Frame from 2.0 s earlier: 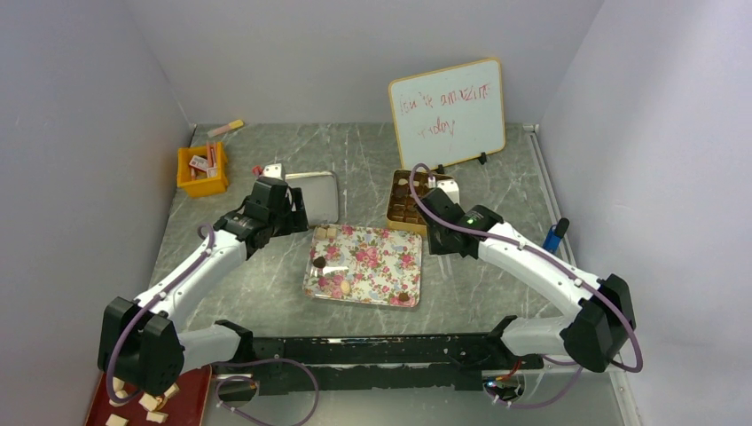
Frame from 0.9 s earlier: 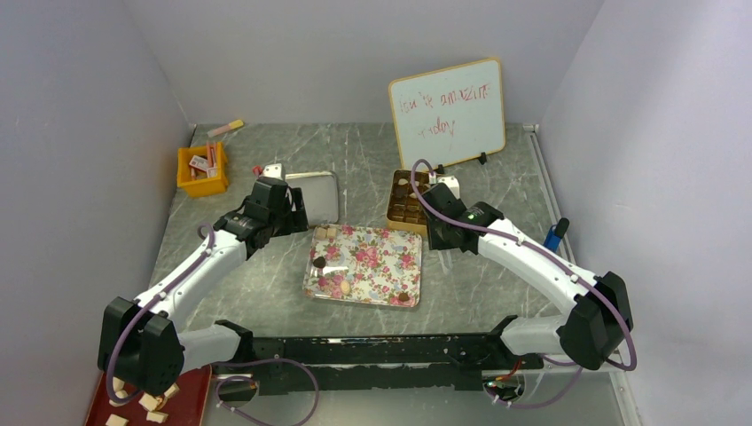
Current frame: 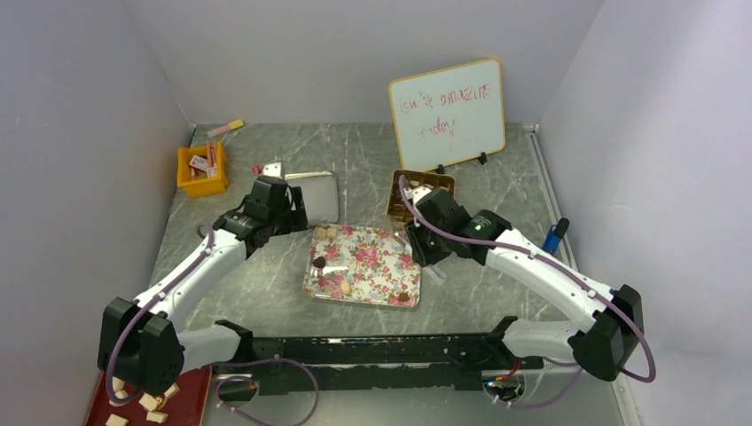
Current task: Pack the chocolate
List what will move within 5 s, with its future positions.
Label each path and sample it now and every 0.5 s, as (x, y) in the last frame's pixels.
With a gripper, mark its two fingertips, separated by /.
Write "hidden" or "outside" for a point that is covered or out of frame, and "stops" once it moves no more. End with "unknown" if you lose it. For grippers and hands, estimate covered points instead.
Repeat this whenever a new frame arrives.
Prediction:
metal tongs: (418, 255) (378, 274) (359, 276) (355, 277) (354, 278) (355, 265) (392, 239) (424, 232) (431, 237) stops
dark chocolate piece: (320, 262) (320, 262) (320, 262) (320, 262) (320, 262) (322, 245) hidden hidden hidden hidden hidden
robot's right gripper: (416, 258)/(424, 254) (384, 282)/(391, 275) (367, 286)/(375, 278) (359, 288)/(368, 277) (360, 285)/(367, 277) (361, 273)/(368, 266) (388, 242)/(398, 237) (421, 236)/(431, 233) (428, 239)/(439, 237) stops

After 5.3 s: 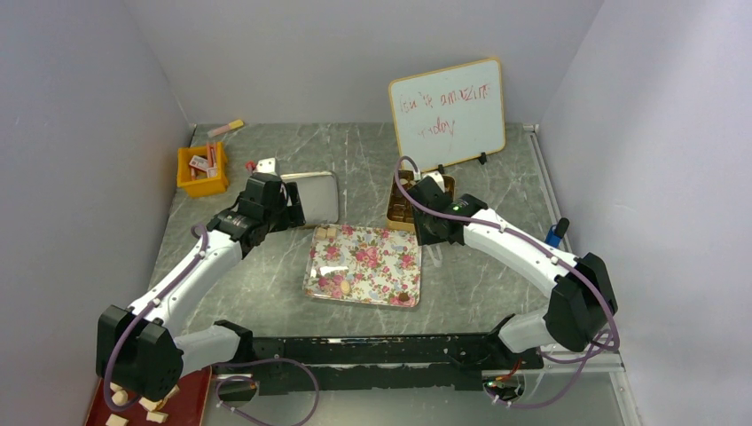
metal tongs: (430, 235) (431, 233) (445, 231) (464, 229) (482, 227) stops
robot's left gripper: (272, 219)/(301, 214) (272, 219)/(301, 214) (272, 220)/(301, 214) (273, 220)/(301, 214) (274, 222)/(302, 217) (273, 226)/(302, 221) (273, 228)/(303, 222) (274, 229)/(304, 223) (277, 228)/(306, 220) (276, 235)/(304, 227) (276, 235)/(304, 228)
robot's right gripper: (425, 237)/(437, 235) (426, 235)/(435, 233) (427, 228)/(436, 226) (453, 220)/(463, 221) (483, 231)/(492, 233) (478, 233)/(486, 236) (476, 232)/(495, 238) (477, 222)/(497, 229) (469, 197)/(488, 204) (429, 226)/(441, 226) (425, 263)/(436, 262)

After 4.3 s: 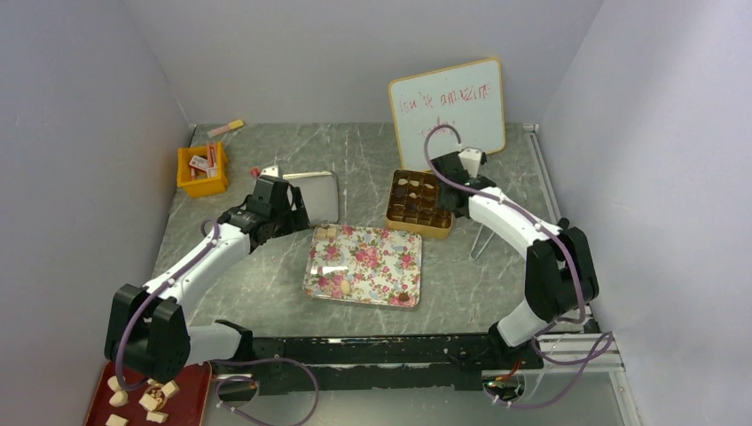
floral tray: (363, 266) (363, 266) (363, 266) (363, 266) (363, 272) (367, 280) (370, 289) stops
robot's right gripper: (449, 202)/(466, 206) (427, 250)/(437, 250) (421, 262)/(432, 262) (416, 264)/(424, 263) (418, 267)/(419, 267) (424, 274)/(425, 273) (426, 282)/(426, 282) (422, 285)/(434, 284) (411, 255)/(424, 255) (434, 211)/(446, 212) (444, 204)/(456, 206)

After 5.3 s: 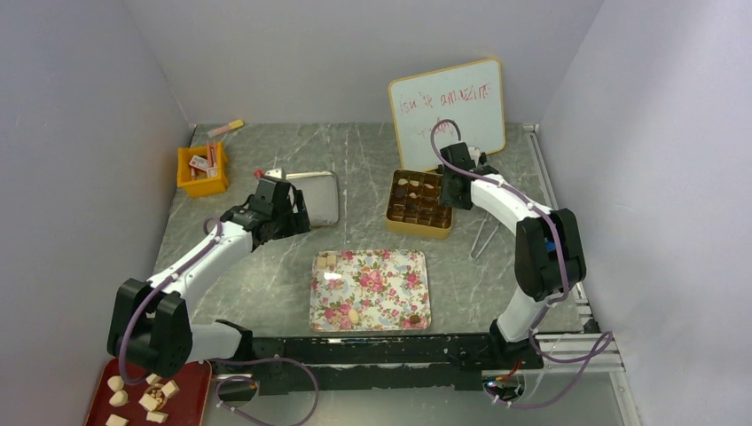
dark chocolate piece: (423, 207) (423, 207) (422, 207) (415, 206) (403, 205) (393, 210) (391, 214) stops
yellow chocolate tin with compartments: (421, 204) (421, 204) (418, 204) (413, 201) (400, 201) (390, 206) (387, 210) stops
robot's left gripper: (279, 232)/(307, 225) (279, 232)/(307, 225) (279, 232)/(307, 225) (279, 232)/(307, 225) (278, 232)/(306, 225) (274, 232)/(302, 224) (269, 225)/(296, 215) (255, 226)/(281, 216) (258, 209)/(282, 201) (265, 206)/(280, 201) (275, 201)/(275, 201)
robot's right gripper: (447, 204)/(458, 206) (447, 207)/(454, 208) (448, 207)/(452, 208) (442, 207)/(446, 208) (427, 208)/(431, 208) (420, 210)/(424, 210) (417, 212)/(420, 211) (415, 212)/(418, 211) (415, 212)/(418, 211) (412, 216)/(421, 213) (409, 216)/(431, 209)

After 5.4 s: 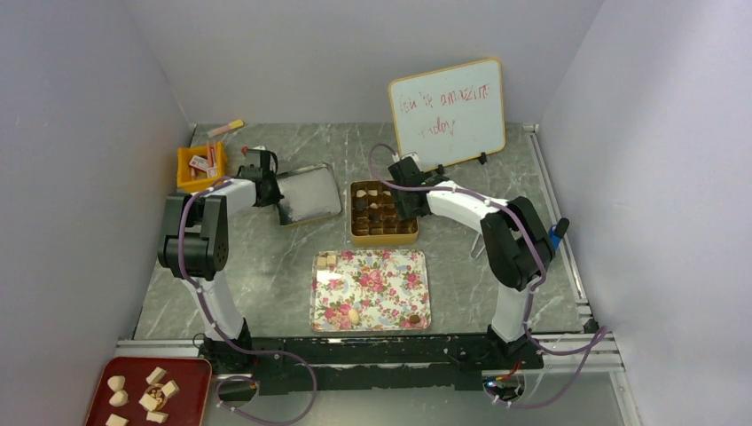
bear-print tin lid with silver inside: (308, 194) (308, 193) (307, 191) (303, 180) (315, 177) (333, 177) (346, 182) (361, 189) (369, 200) (371, 209) (369, 214)
robot's left gripper: (275, 201)/(275, 200) (274, 203)/(274, 203) (272, 193)/(272, 193) (268, 181)/(268, 181) (276, 179)/(276, 179) (299, 186)/(299, 186) (317, 193)/(317, 193) (332, 194)/(332, 194) (339, 205)/(339, 205) (344, 208)/(344, 208) (348, 205)/(348, 205)
robot's right gripper: (408, 213)/(430, 206) (404, 194)/(427, 189) (407, 189)/(430, 185) (400, 187)/(423, 182) (384, 178)/(405, 172) (390, 177)/(409, 166) (411, 193)/(431, 173) (404, 212)/(418, 185) (402, 217)/(411, 189) (393, 227)/(396, 199) (391, 225)/(393, 201)

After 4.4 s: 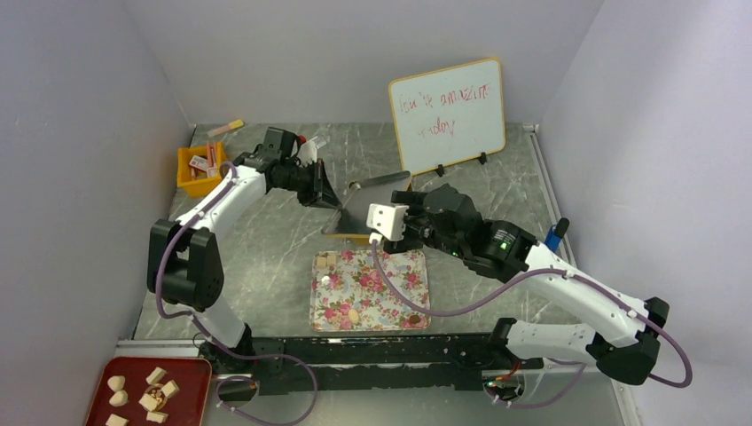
bear-print tin lid with silver inside: (371, 207) (369, 212) (367, 216) (366, 204) (366, 192) (369, 184) (369, 181) (362, 179) stops
robot's left gripper: (342, 207)/(342, 207) (347, 207)/(347, 207) (348, 205)/(348, 205) (351, 195)/(353, 194) (330, 174)/(333, 170) (321, 163)/(324, 160) (325, 164)/(328, 160) (326, 171)/(325, 167) (328, 176)/(326, 170) (330, 171)/(327, 166) (331, 173)/(331, 173)
robot's right gripper: (394, 225)/(399, 197) (392, 226)/(394, 199) (391, 216)/(392, 211) (392, 217)/(392, 214) (389, 216)/(389, 213) (391, 198)/(392, 196) (385, 190)/(386, 189) (382, 178)/(383, 177) stops

